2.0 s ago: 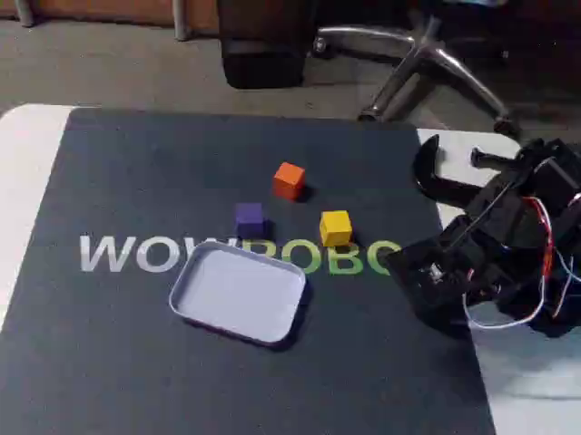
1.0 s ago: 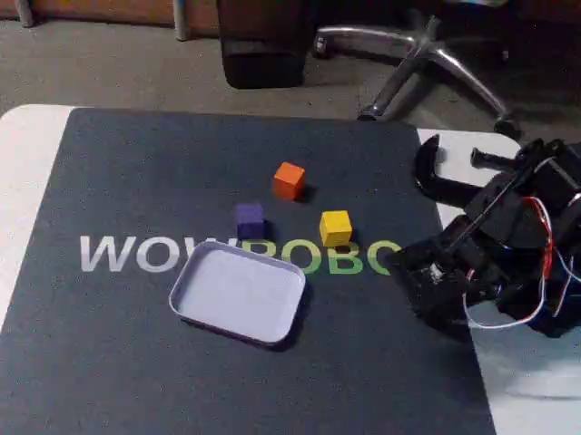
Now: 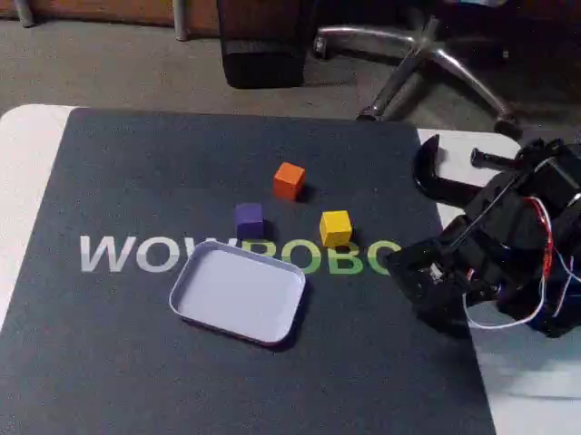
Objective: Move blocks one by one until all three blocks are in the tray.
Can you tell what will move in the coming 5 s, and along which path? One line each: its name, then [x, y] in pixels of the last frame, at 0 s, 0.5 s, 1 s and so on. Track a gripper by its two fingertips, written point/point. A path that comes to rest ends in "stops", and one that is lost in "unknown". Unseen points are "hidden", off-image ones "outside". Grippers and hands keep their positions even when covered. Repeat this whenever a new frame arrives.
gripper: [418, 313]/[418, 313] [418, 313]/[418, 313] [412, 302]/[412, 302] [394, 245]/[394, 245] [369, 214]/[369, 215] [390, 204]/[391, 210] [395, 199]/[400, 217] [362, 199]/[366, 228] [340, 187]/[345, 218] [340, 205]/[350, 237] [334, 212]/[342, 244]

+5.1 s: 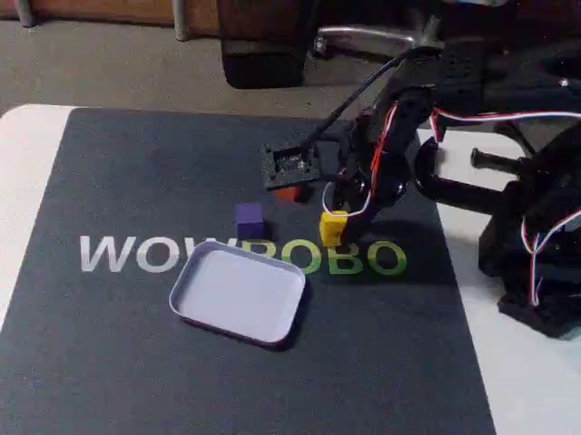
yellow block: [334, 228] [313, 243] [291, 257] [270, 271] [240, 281] [209, 291] [203, 293] stops
gripper: [333, 212]/[340, 244] [326, 217]/[332, 249] [313, 217]/[315, 236] [262, 260]/[264, 282] [231, 260]/[231, 280] [230, 240]/[231, 281] [281, 178]/[283, 218] [261, 191]/[261, 228] [242, 195]/[239, 231] [240, 188]/[238, 223] [240, 199]/[242, 236]

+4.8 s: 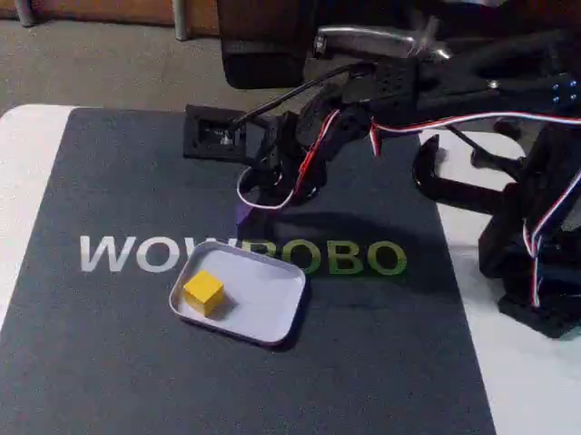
purple block: [250, 221] [250, 221] [249, 219] [247, 221] [245, 233] [242, 261] [240, 288] [239, 299] stops
gripper: [239, 193]/[239, 229] [245, 205]/[246, 240] [245, 206]/[245, 225] [222, 203]/[221, 222] [253, 229]/[258, 254] [249, 235]/[263, 292] [285, 163]/[284, 212] [296, 102]/[280, 139] [278, 117]/[261, 149] [286, 118]/[277, 152] [304, 128]/[301, 163]

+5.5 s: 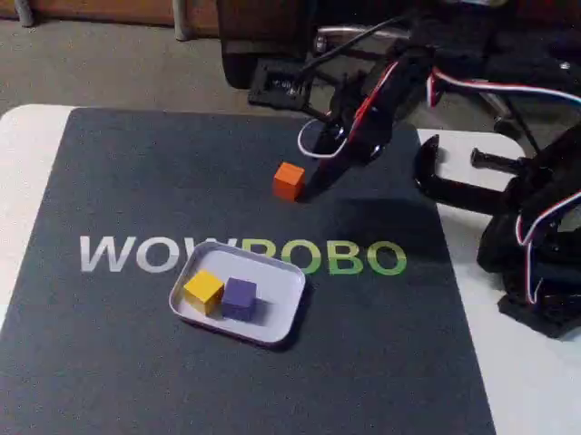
gripper: [312, 162]/[306, 195] [303, 164]/[290, 191] [281, 171]/[266, 195] [282, 167]/[265, 190] [287, 150]/[270, 172] [302, 158]/[288, 183] [306, 164]/[294, 189] [304, 168]/[293, 192] [304, 168]/[293, 190] [303, 178]/[293, 203] [292, 167]/[280, 191]

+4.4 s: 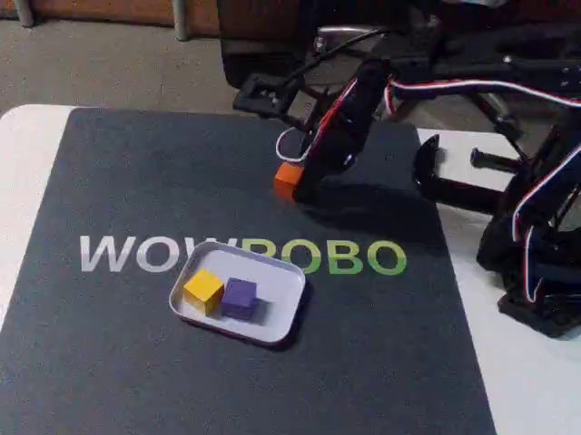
orange block: [289, 181] [288, 185] [287, 188] [287, 188] [286, 187] [283, 188] [265, 219] [251, 244] [243, 258] [237, 271] [237, 271]
gripper: [304, 175]/[294, 198] [292, 167]/[280, 192] [292, 169]/[280, 193] [293, 170]/[281, 192] [296, 175]/[284, 195] [295, 180]/[286, 195] [268, 181]/[261, 196] [250, 241]/[253, 265] [244, 239]/[247, 266] [268, 196]/[272, 244] [372, 193]/[392, 241]

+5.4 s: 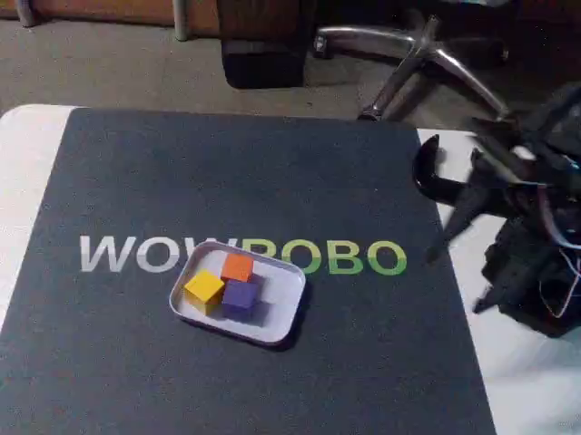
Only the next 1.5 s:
gripper: [435, 267]/[477, 311] [433, 310]/[434, 310] [420, 318]/[420, 318] [418, 316]/[418, 316]

